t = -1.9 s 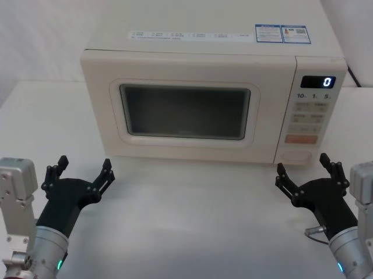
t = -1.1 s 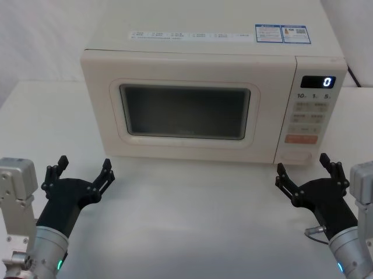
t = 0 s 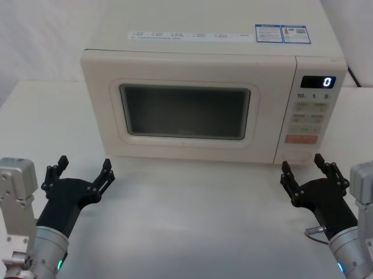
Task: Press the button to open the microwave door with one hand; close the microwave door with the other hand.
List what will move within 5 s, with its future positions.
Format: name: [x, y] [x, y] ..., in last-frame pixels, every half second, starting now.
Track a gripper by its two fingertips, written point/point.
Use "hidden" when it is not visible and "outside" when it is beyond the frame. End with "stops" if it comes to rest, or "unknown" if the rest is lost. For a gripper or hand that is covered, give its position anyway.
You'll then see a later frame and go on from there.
cream microwave door: [188, 108] [188, 108] [188, 108] [188, 108] [188, 108] [188, 108] [188, 108] [188, 108] [188, 108] [177, 125] [165, 143]
robot's right gripper: [287, 159]/[318, 153] [297, 158]/[309, 156] [304, 159]/[305, 159] [307, 159]/[308, 159] [310, 168]/[311, 168] [300, 163]/[301, 163] [292, 157]/[293, 157] [295, 153]/[296, 153] [298, 152]/[299, 152] [299, 149]/[300, 149] [297, 145]/[298, 145]

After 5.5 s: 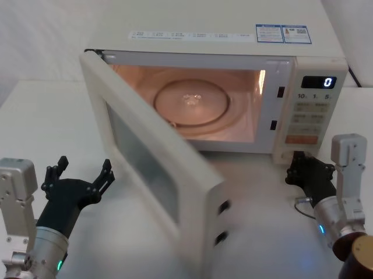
cream microwave door: [154, 161] [142, 164] [130, 168] [120, 170] stops
robot's left gripper: [66, 158]/[106, 160] [66, 158]/[106, 160] [66, 158]/[106, 160] [66, 158]/[106, 161] [66, 158]/[106, 160] [66, 158]/[106, 160] [66, 158]/[106, 160] [66, 158]/[106, 160] [66, 158]/[106, 161] [68, 158]/[103, 160] [78, 159]/[94, 160]
robot's right gripper: [299, 148]/[300, 148] [303, 155]/[304, 155] [310, 162]/[312, 162] [311, 159]/[312, 159] [305, 165]/[306, 165] [304, 164]/[308, 163] [295, 165]/[314, 159] [287, 167]/[323, 157] stops

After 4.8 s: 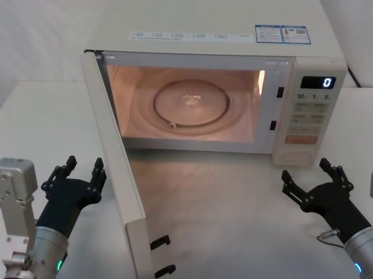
cream microwave door: [120, 170] [120, 170] [120, 170] [120, 170] [120, 170] [120, 170] [120, 170] [120, 170] [141, 162] [162, 153] [171, 149]
robot's left gripper: [74, 158]/[98, 159] [82, 160]/[88, 161] [84, 161]/[85, 161] [84, 161]/[85, 161] [84, 161]/[85, 161] [77, 143]/[78, 143] [52, 115]/[54, 115] [71, 116]/[73, 117] [106, 116]/[107, 117] [145, 95]/[147, 96] [170, 86]/[171, 87]

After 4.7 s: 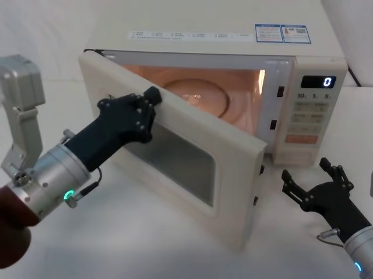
cream microwave door: [171, 150] [172, 149] [173, 148] [174, 146] [176, 145] [178, 141] [184, 132] [187, 124] [188, 117] [189, 111] [189, 110]
robot's left gripper: [159, 90]/[160, 90] [170, 86]/[171, 86] [154, 91]/[155, 91] [156, 122]/[158, 123] [171, 118]/[172, 118] [180, 110]/[181, 110] [185, 97]/[186, 98] [193, 86]/[194, 86] [196, 82]/[197, 82] [193, 76]/[194, 77] [194, 76]/[195, 77]

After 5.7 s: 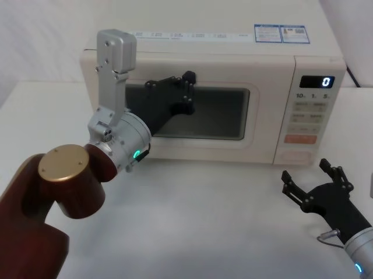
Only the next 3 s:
robot's left gripper: [191, 74]/[192, 74] [187, 71]/[188, 71] [159, 91]/[160, 91] [126, 108]/[136, 110] [101, 134]/[129, 139] [92, 142]/[131, 148] [93, 141]/[131, 147]

